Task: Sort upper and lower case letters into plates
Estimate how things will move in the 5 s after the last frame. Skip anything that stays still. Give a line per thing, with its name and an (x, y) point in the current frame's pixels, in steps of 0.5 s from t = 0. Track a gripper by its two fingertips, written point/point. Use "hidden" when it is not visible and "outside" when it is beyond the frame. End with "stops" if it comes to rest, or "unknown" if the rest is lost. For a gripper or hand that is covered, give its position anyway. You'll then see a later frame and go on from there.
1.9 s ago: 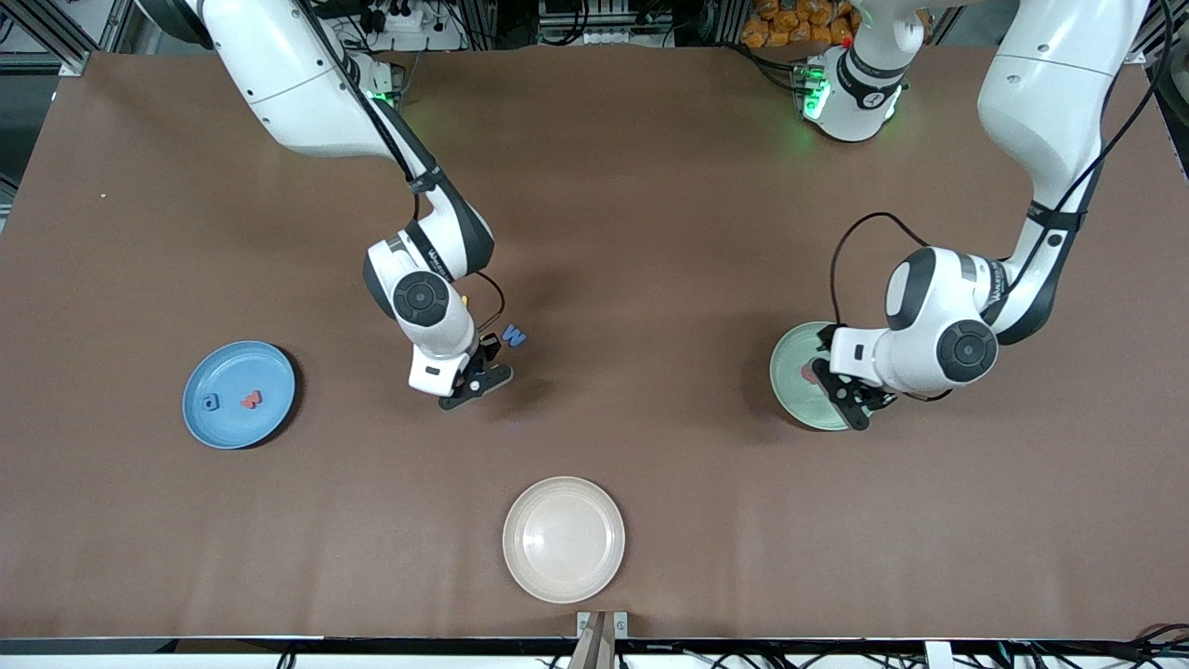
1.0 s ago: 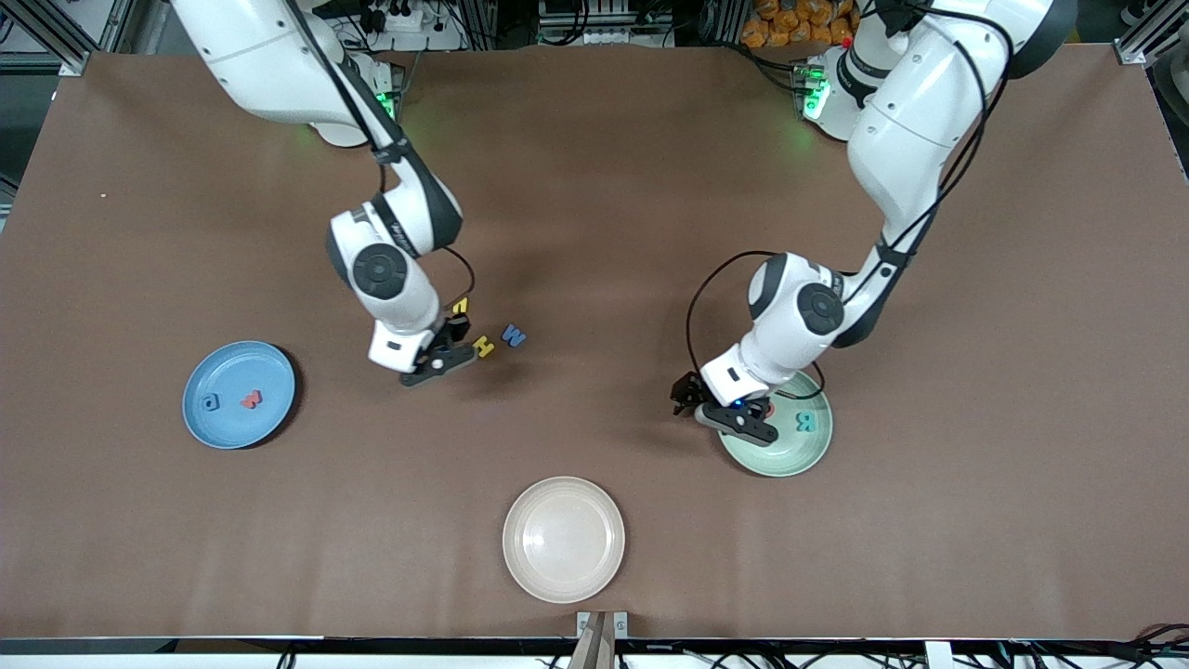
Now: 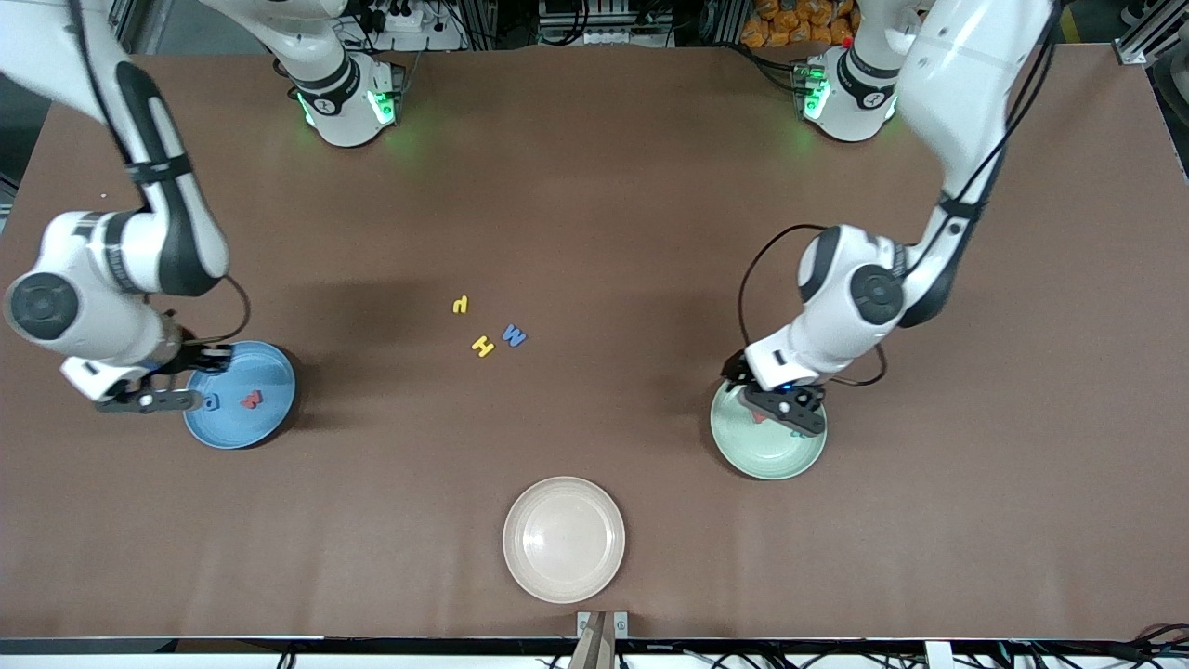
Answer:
robot's left gripper: (729, 391)/(776, 413) (725, 394)/(774, 422) (649, 400)/(694, 427) (583, 378)/(625, 408) (521, 344)/(562, 373) (505, 324)/(546, 351) (503, 325)/(542, 350) (496, 324)/(534, 349) (497, 329)/(532, 352) (498, 333)/(523, 350) (500, 336)/(517, 348)
robot's right gripper: (208, 366)/(224, 366) (180, 386)/(195, 385) (173, 388)/(204, 386) (150, 398)/(206, 394) (137, 418)/(196, 416) stops

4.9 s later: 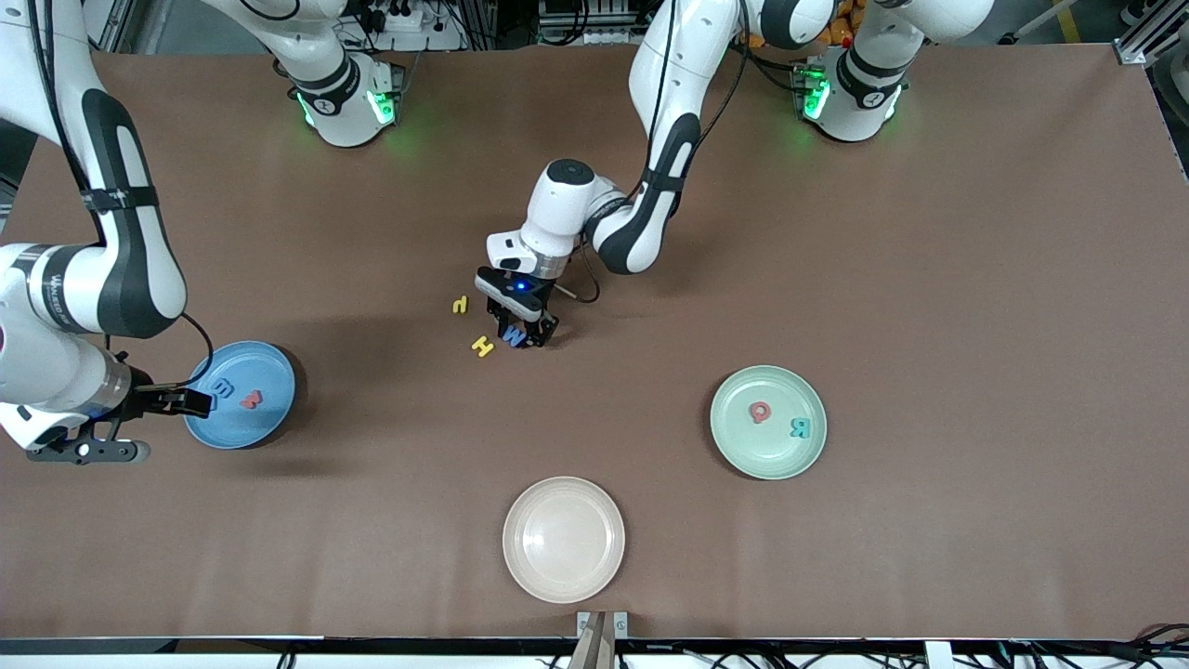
blue uppercase M: (515, 336) (516, 337) (561, 355) (593, 368) hidden hidden hidden (797, 442) stops
robot's left gripper: (500, 336)/(517, 348) (503, 336)/(520, 347) (533, 353)/(551, 364) (622, 385)/(638, 401) (763, 432)/(776, 454) (760, 410)/(775, 436) (748, 397)/(779, 441) (692, 414)/(730, 452) (595, 402)/(640, 430) (582, 407)/(628, 432) (579, 405)/(623, 431)
robot's right gripper: (144, 411)/(204, 412) (144, 411)/(204, 412) (146, 412)/(206, 412) (232, 408)/(289, 399) (343, 374)/(398, 371) (389, 340)/(441, 338) (417, 324)/(465, 323) (419, 313)/(465, 315) (438, 308)/(483, 311) stops

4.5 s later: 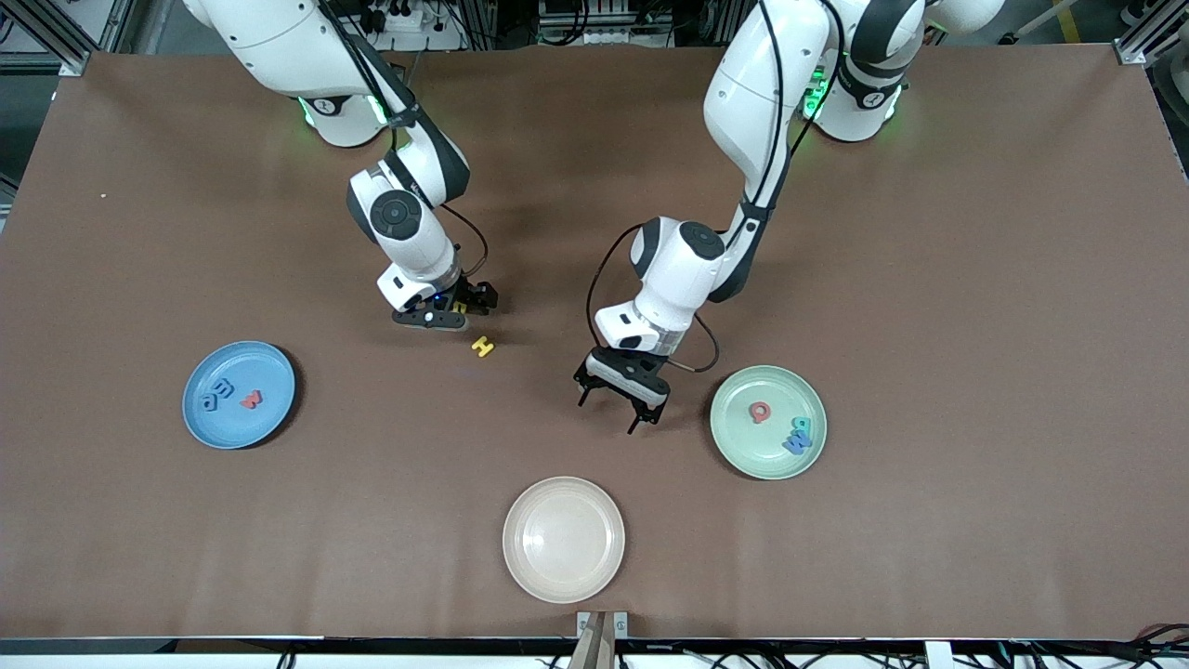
yellow lowercase h: (461, 305) hidden hidden hidden hidden hidden (277, 387) stops
robot's left gripper: (582, 406)/(628, 431) (579, 405)/(624, 431) (554, 408)/(597, 437) (517, 397)/(560, 428) (511, 391)/(552, 422) (514, 395)/(553, 427) (483, 356)/(520, 397) (472, 302)/(494, 345) (478, 303)/(507, 340) (468, 314)/(498, 349) (458, 320)/(488, 356)
robot's right gripper: (441, 307)/(485, 310) (441, 306)/(485, 309) (456, 309)/(474, 310) (453, 314)/(466, 315) (367, 354)/(380, 356) (255, 382)/(269, 383) (236, 391)/(269, 393) (206, 392)/(258, 398) (210, 388)/(262, 391) (214, 388)/(266, 387) (223, 386)/(274, 383)

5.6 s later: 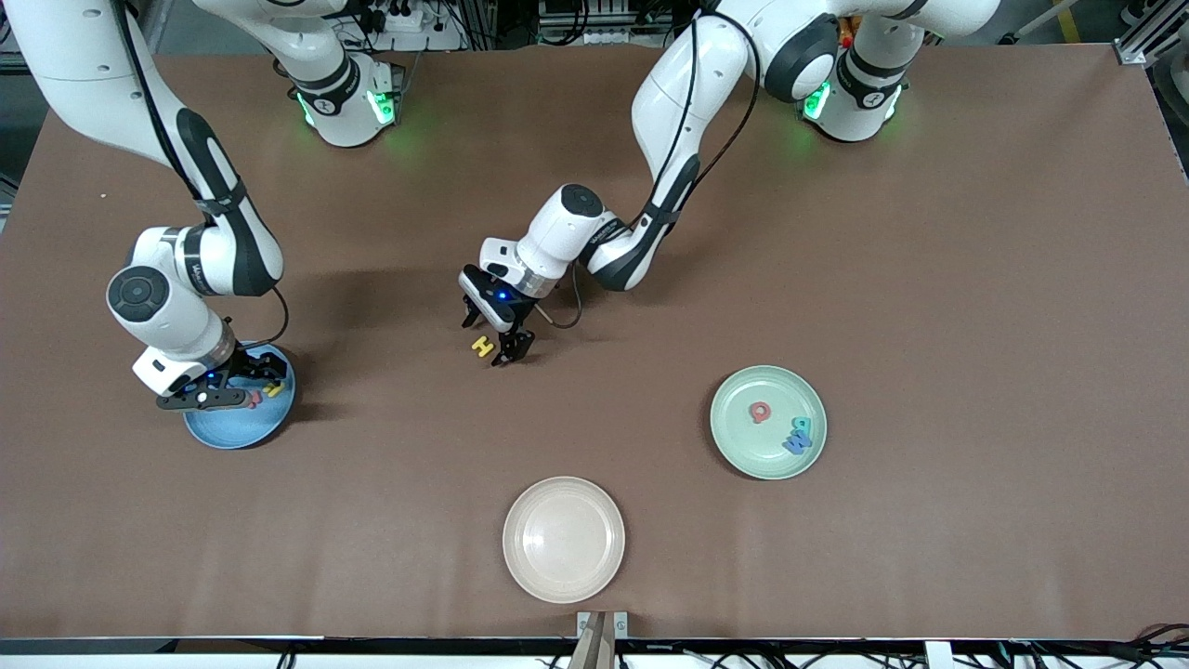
yellow uppercase H: (483, 346) (483, 346) (483, 346) (483, 346) (480, 346) (483, 353) (571, 364) (663, 375) (712, 372) (744, 380) (751, 383)
robot's left gripper: (465, 327)/(493, 363) (464, 324)/(491, 358) (471, 338)/(489, 363) (473, 343)/(484, 359) (471, 345)/(480, 357) (475, 351)/(485, 363) (531, 342)/(539, 357) (657, 357)/(662, 375) (715, 355)/(717, 372) (743, 366)/(745, 383) (744, 369)/(745, 386)
robot's right gripper: (223, 386)/(275, 382) (223, 385)/(274, 382) (223, 385)/(274, 382) (223, 385)/(274, 382) (223, 385)/(274, 382) (209, 386)/(263, 383) (169, 372)/(229, 370) (137, 352)/(203, 351) (136, 332)/(202, 332) (100, 309)/(171, 310) (29, 276)/(109, 277)

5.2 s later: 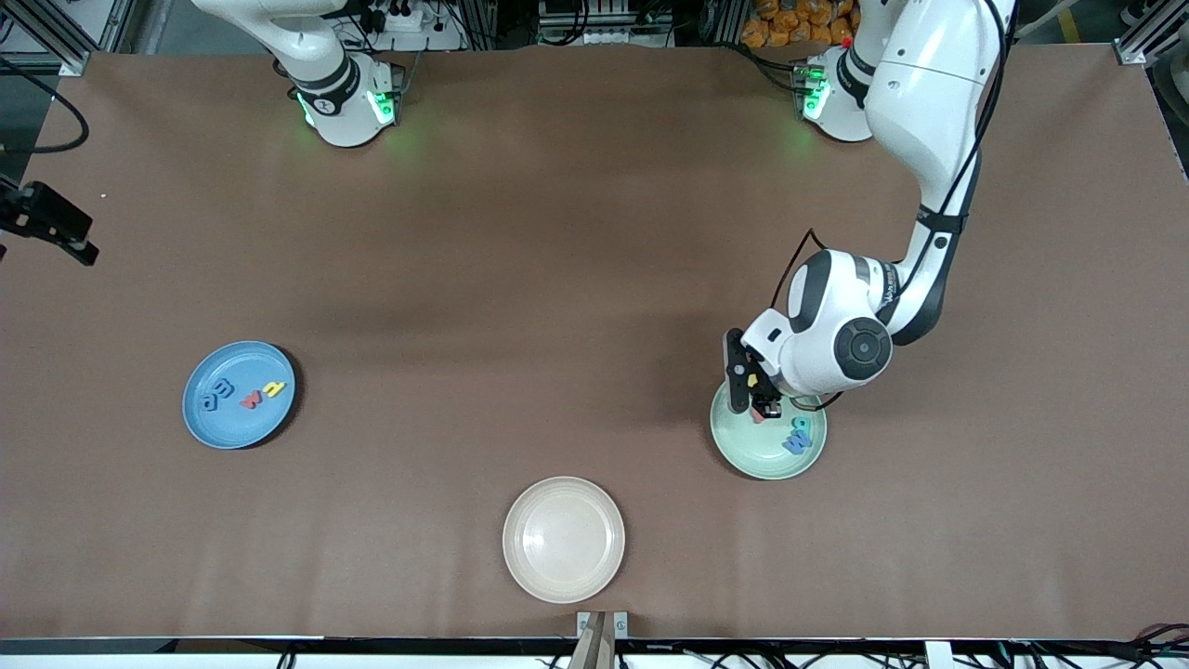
robot's left gripper: (746, 373)/(748, 391) (743, 377)/(745, 395) (760, 369)/(768, 419) (816, 391)/(838, 441) (892, 376)/(943, 411) (969, 347)/(1036, 351) (1018, 325)/(1089, 323) (1006, 313)/(1077, 312) (1014, 313)/(1083, 310) (1009, 298)/(1080, 294) (1001, 281)/(1073, 276)
robot's right gripper: (7, 259)/(92, 261) (6, 240)/(95, 239) (44, 234)/(125, 233) (48, 225)/(128, 223) (47, 224)/(127, 223) (54, 225)/(135, 223) (57, 225)/(137, 223) (56, 226)/(136, 224) (57, 227)/(138, 225) (50, 227)/(131, 225) (47, 227)/(128, 227)

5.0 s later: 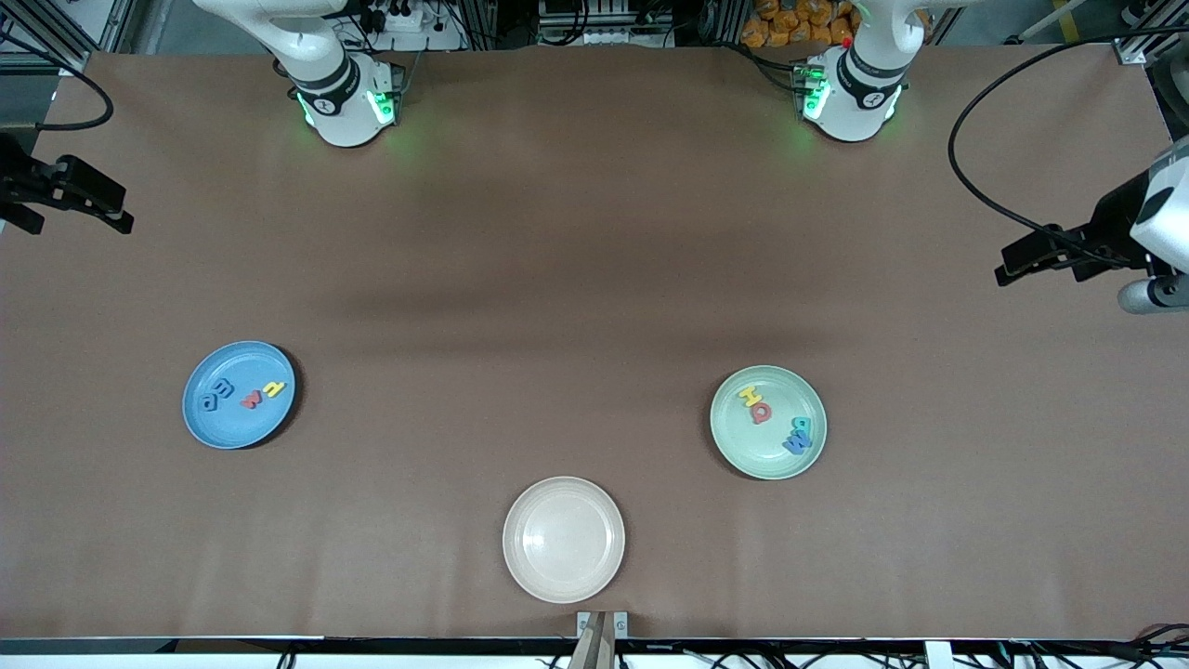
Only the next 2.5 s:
robot's left gripper: (1001, 279)/(1072, 274) (972, 252)/(1043, 248) (959, 250)/(1030, 246) (960, 251)/(1031, 246) (976, 262)/(1054, 261) (976, 274)/(1054, 273)

